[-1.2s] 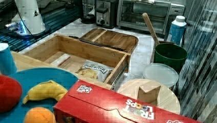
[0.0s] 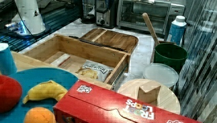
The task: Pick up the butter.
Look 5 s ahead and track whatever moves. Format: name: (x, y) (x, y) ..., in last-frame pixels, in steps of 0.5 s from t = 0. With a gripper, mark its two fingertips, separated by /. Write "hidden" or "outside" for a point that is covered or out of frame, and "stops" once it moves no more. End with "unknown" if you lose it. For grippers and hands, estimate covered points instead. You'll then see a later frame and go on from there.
black robot gripper: (95, 3)/(107, 6) (89, 13)/(99, 19) (81, 23)/(93, 29) (71, 30)/(90, 35) (61, 38)/(87, 41) (53, 47)/(76, 54) (49, 54)/(70, 61) (47, 59)/(65, 66) (50, 61)/(61, 67) (51, 61)/(61, 66) (52, 59)/(62, 65)

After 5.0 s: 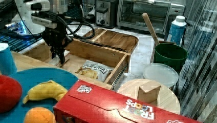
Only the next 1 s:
stick of butter: (59, 59) (61, 48) (64, 36)
black robot gripper: (52, 59)/(62, 65) (56, 47)/(66, 52) (60, 34)/(70, 39)

